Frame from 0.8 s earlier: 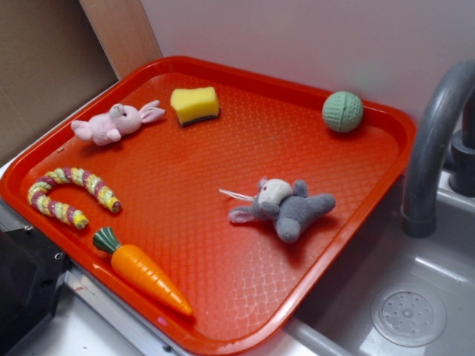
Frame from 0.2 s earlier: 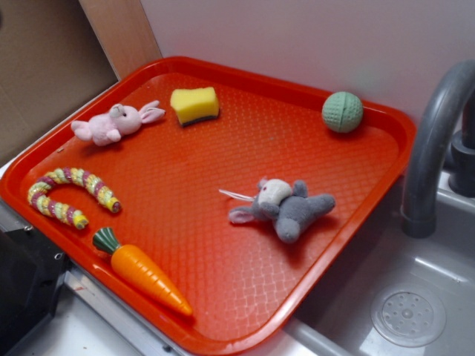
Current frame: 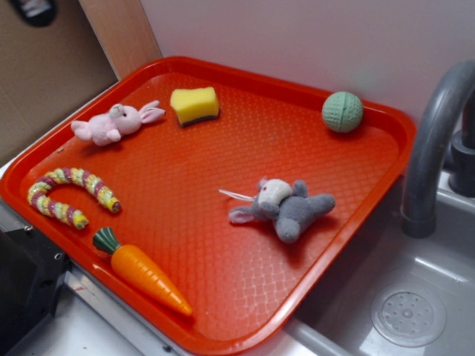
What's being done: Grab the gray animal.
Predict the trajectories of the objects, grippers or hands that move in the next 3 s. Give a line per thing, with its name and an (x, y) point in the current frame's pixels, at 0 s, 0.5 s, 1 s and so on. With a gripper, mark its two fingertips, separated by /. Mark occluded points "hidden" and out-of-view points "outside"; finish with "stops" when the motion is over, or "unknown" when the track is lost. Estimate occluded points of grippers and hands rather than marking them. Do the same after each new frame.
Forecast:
gray plush animal: (284, 209) (284, 209) (284, 209) (284, 214) (281, 212) (246, 124) (171, 42)
black robot gripper: (40, 20)/(45, 0) (155, 75)/(164, 20) (222, 173)/(250, 118) (252, 225)/(284, 177) (253, 234)/(275, 195) (235, 153)/(227, 116) (193, 55)/(154, 36)

